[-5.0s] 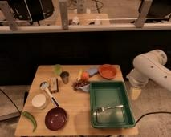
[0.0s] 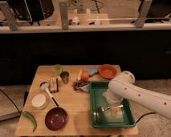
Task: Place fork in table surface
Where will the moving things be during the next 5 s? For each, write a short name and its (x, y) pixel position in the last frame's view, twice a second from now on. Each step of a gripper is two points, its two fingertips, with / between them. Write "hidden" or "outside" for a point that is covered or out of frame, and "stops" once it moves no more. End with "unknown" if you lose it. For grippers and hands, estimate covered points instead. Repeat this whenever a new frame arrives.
robot's right gripper: (112, 114)/(103, 96) (110, 115)/(101, 97) (109, 116)/(102, 98) (109, 117)/(101, 99) (108, 117)/(101, 100) (108, 117)/(102, 103) (107, 115)/(102, 104) (108, 110)/(106, 107) (107, 111)/(105, 107) (110, 116)/(105, 101) (112, 117)/(106, 99)

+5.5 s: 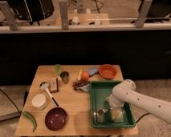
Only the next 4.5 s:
silver metal fork: (109, 109) (109, 109) (108, 109) (107, 109) (107, 109) (106, 109) (105, 109) (104, 109) (104, 109) (103, 109)
robot's right gripper: (112, 118)/(106, 100) (111, 116)/(107, 104) (110, 110)/(109, 109) (110, 109)/(110, 107) (110, 107)/(109, 105) (108, 106)/(107, 105) (107, 105)/(106, 104) (105, 108)/(103, 104) (102, 106)/(102, 105) (100, 107)/(99, 106)

